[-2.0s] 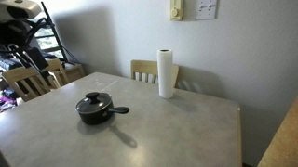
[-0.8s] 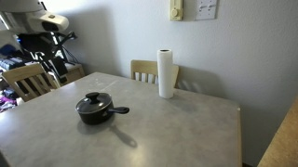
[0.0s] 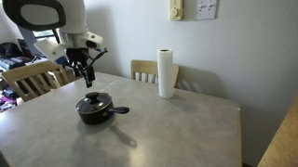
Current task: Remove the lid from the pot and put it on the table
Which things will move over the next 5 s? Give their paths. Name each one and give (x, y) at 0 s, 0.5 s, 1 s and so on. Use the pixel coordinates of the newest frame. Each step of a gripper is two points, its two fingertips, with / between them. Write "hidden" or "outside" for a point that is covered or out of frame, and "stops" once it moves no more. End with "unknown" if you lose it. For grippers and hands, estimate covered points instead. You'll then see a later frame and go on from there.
glass lid with black knob: (94, 102) (94, 102) (94, 102) (94, 102) (94, 102) (94, 102) (94, 102) (93, 102) (91, 103) (88, 100) (80, 97)
gripper: (90, 87)/(79, 78) (79, 90)/(78, 79) (78, 92)/(81, 81) (84, 95)/(86, 85) (93, 98)/(95, 89) (94, 102)/(97, 92) (91, 102)/(95, 93) (93, 101)/(94, 96) (90, 101)/(92, 97) (88, 97)/(90, 94) (78, 93)/(81, 90)

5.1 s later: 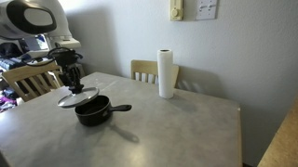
glass lid with black knob: (78, 96) (74, 110) (96, 120) (120, 126) (138, 140) (137, 144) (142, 143) (142, 140) stops
gripper: (76, 93)/(79, 90) (71, 106)/(75, 101) (95, 115)/(96, 109) (121, 122)/(120, 115) (140, 136)/(135, 129) (140, 141)/(135, 135) (144, 139)/(138, 134) (145, 136)/(140, 131) (143, 135)/(139, 129) (147, 138)/(138, 124) (153, 138)/(139, 124)

